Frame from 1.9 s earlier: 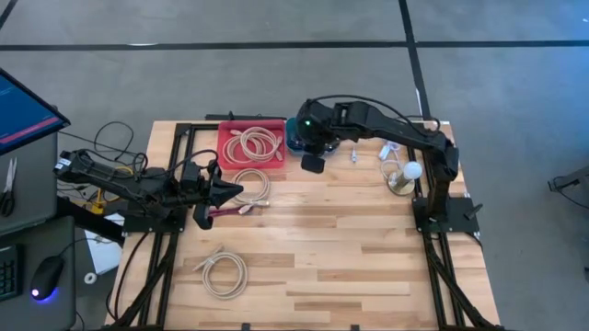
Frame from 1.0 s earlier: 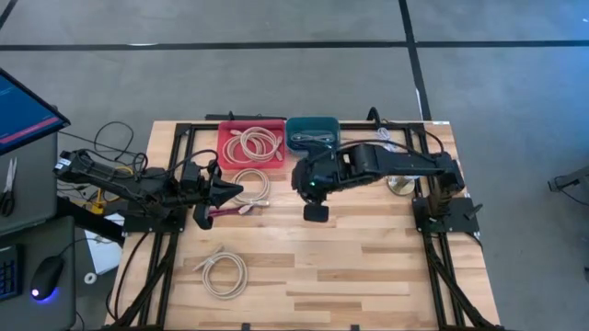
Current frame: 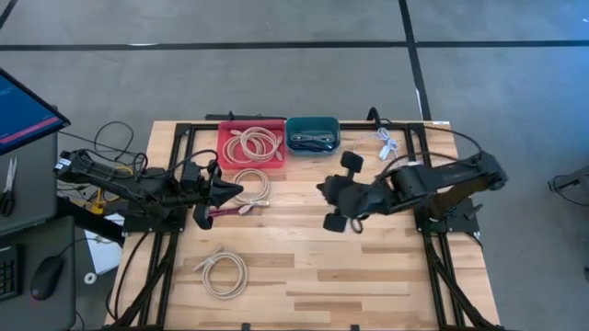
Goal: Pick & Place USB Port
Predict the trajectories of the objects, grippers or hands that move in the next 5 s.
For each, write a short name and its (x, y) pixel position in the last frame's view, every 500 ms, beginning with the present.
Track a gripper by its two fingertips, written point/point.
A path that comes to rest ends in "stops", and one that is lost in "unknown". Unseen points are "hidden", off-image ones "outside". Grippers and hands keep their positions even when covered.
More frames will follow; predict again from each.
robot's left gripper: (243, 188)/(243, 189) (246, 185)/(246, 186) (241, 165)/(241, 166) (251, 175)/(251, 175) (259, 182)/(259, 182) (260, 176)/(261, 177) (259, 181)/(264, 186) (258, 188)/(264, 193) (260, 188)/(266, 193) (258, 191)/(264, 195) (257, 194)/(261, 197)
robot's right gripper: (317, 186)/(317, 186) (338, 184)/(338, 184) (350, 179)/(350, 179) stops

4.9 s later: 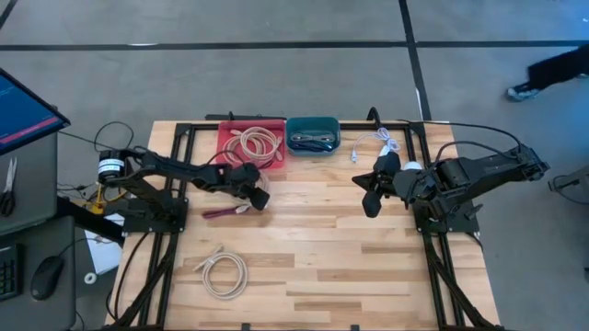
coiled beige USB cable: (249, 188) (248, 188) (254, 180) (247, 153) (239, 125) (242, 129) (244, 133) (245, 137) (245, 140) stops
robot's left gripper: (258, 193)/(263, 197) (260, 196)/(261, 197) (267, 189)/(268, 189) (256, 151)/(257, 152) (254, 129)/(255, 130) (258, 131)/(259, 131) (259, 138)/(260, 138) (256, 136)/(258, 137) (261, 140)/(266, 142) (260, 136)/(261, 138) (245, 162)/(245, 162)

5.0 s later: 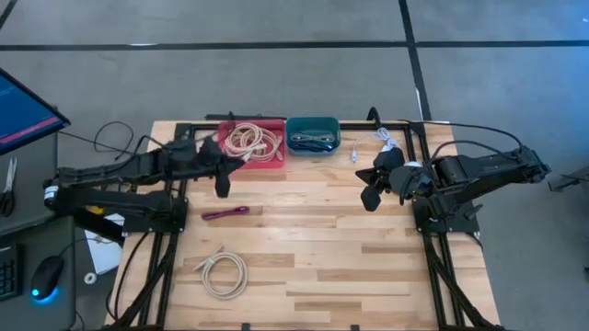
bundled maroon USB cable: (225, 213) (225, 213) (225, 213) (225, 213) (225, 213) (225, 213) (225, 213) (227, 216) (242, 210) (254, 194) (264, 181)
robot's left gripper: (245, 162)/(245, 162) (239, 184)/(239, 184) (238, 194)/(239, 194) (239, 193)/(240, 201) (240, 206)/(241, 215) (242, 208)/(242, 217) (237, 209)/(238, 218) (239, 213)/(239, 214) (251, 205)/(251, 205) (260, 184)/(261, 185) (266, 172)/(266, 173)

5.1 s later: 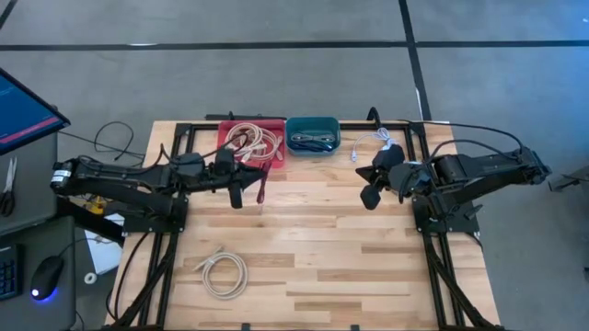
bundled maroon USB cable: (264, 180) (265, 178) (265, 177) (264, 177) (264, 178) (265, 178) (265, 178) (265, 179) (270, 175) (292, 151) (305, 126)
robot's left gripper: (266, 172)/(266, 172) (266, 169)/(266, 170) (266, 168)/(266, 169) (266, 169)/(266, 169) (266, 169)/(266, 170) (266, 169)/(266, 170) (266, 168)/(266, 171) (265, 166)/(266, 173) (263, 165)/(265, 174) (254, 166)/(255, 174) (254, 166)/(255, 174)
robot's right gripper: (356, 171)/(356, 171) (322, 171)/(322, 171) (295, 187)/(298, 179) (272, 186)/(276, 175) (259, 189)/(263, 178) (261, 182)/(261, 181) (261, 182)/(261, 181) (261, 182)/(261, 181) (263, 182)/(263, 182) (290, 154)/(290, 154) (303, 127)/(303, 127)

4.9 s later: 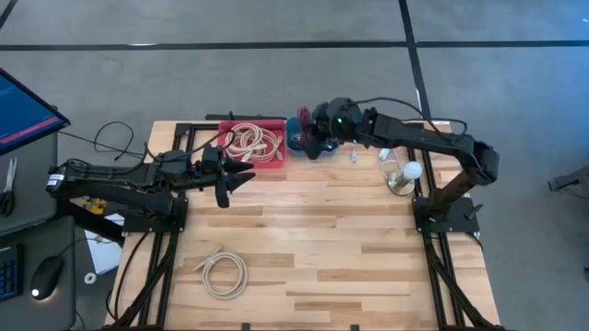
robot's left gripper: (254, 166)/(255, 174) (254, 166)/(255, 174) (254, 166)/(255, 174) (254, 166)/(255, 174) (254, 167)/(255, 174) (254, 169)/(255, 177) (255, 183)/(254, 190) (247, 207)/(246, 212) (239, 229)/(236, 234) (236, 247)/(233, 253) (233, 246)/(229, 253)
robot's right gripper: (302, 130)/(302, 129) (306, 126)/(306, 125) (306, 130)/(306, 130) (303, 130)/(305, 128) (300, 131)/(304, 127) (300, 127)/(302, 121) (313, 161)/(312, 153) (317, 181)/(317, 174) (317, 179)/(317, 172) (321, 182)/(321, 175) (325, 185)/(325, 178)

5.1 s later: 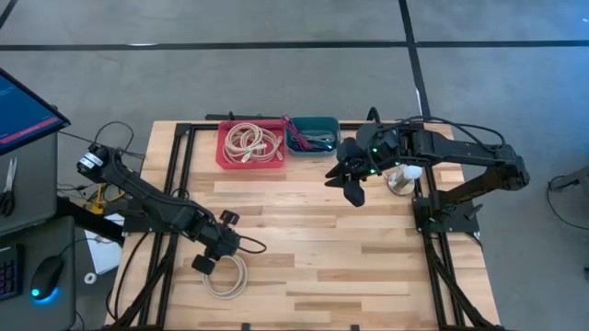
coiled beige USB cable: (224, 274) (224, 274) (224, 274) (223, 271) (228, 274) (247, 278) (279, 221) (268, 167) stops
robot's left gripper: (232, 245)/(227, 253) (238, 250)/(233, 260) (229, 249)/(224, 258) (225, 249)/(223, 257) (231, 256)/(231, 258) (251, 259)/(250, 261) (279, 204)/(279, 206) (259, 150)/(259, 152) stops
robot's right gripper: (325, 185)/(325, 178) (325, 185)/(325, 178) (325, 183)/(325, 177) (325, 183)/(325, 177) (325, 183)/(325, 177) (325, 182)/(325, 175) (326, 175)/(327, 168) (316, 171)/(317, 166) (286, 185)/(286, 178) (278, 186)/(278, 179) (276, 179)/(276, 179)

